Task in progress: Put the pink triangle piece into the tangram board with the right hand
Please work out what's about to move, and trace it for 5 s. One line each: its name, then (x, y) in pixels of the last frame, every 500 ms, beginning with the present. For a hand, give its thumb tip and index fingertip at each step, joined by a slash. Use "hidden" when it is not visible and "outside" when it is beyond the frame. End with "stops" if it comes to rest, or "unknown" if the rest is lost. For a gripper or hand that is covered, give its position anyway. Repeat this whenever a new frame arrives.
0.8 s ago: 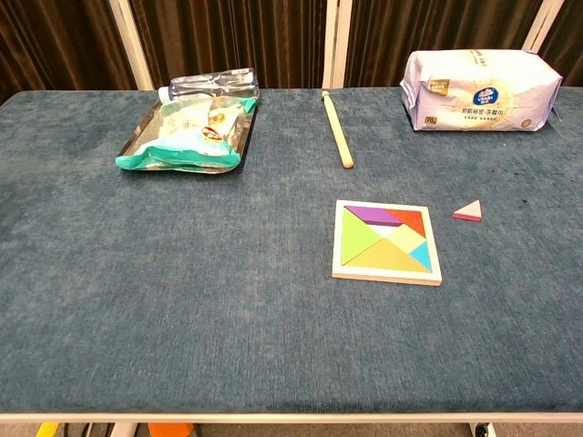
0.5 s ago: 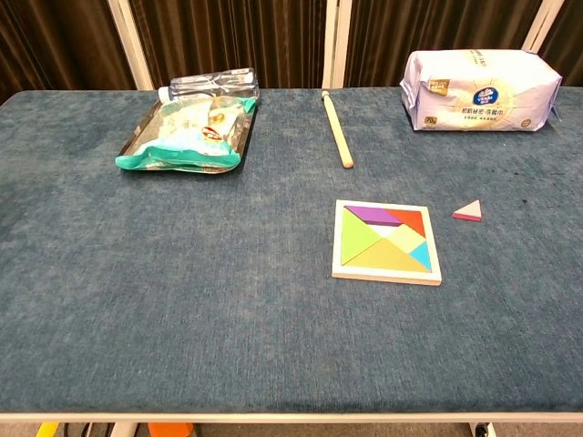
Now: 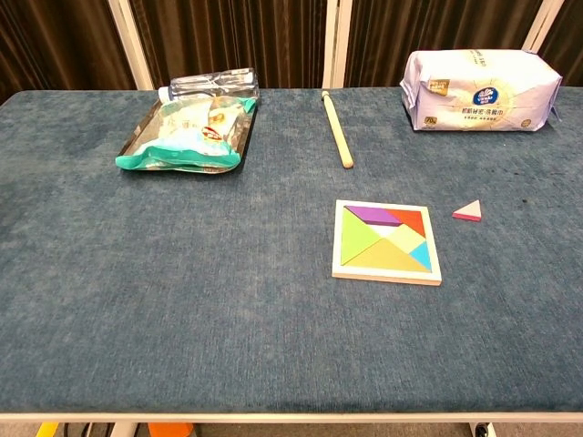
pink triangle piece: (470, 211) (470, 211) (470, 211) (470, 211) (470, 211) (470, 211) (471, 213) (474, 214) (474, 210) (459, 197) (427, 207)
right robot hand: outside outside (528, 224)/(473, 152) (508, 222)/(457, 160) (496, 227)/(459, 188) (493, 226)/(468, 201) (487, 227)/(466, 205) (485, 224)/(470, 204) (482, 218)/(471, 200) (467, 206)/(455, 188) (433, 215)/(423, 198)

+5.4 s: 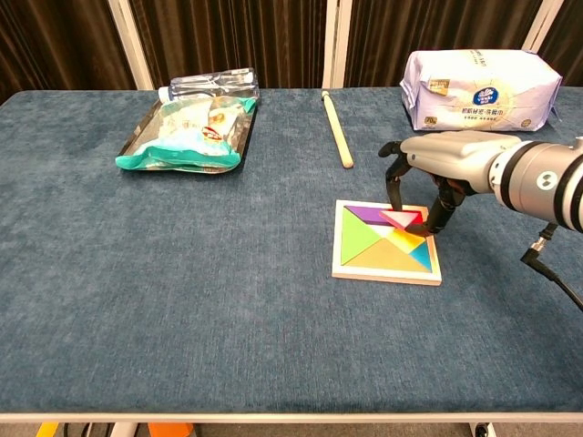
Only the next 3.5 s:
pink triangle piece: (401, 218) (394, 217) (389, 221) (387, 223) (385, 223) (383, 224) stops
right robot hand: (406, 229)/(397, 209) (398, 227)/(392, 208) (392, 232)/(387, 213) (390, 233)/(386, 214) (388, 233)/(384, 214) (387, 235)/(383, 215) (389, 234)/(379, 210) (487, 168)/(466, 85)

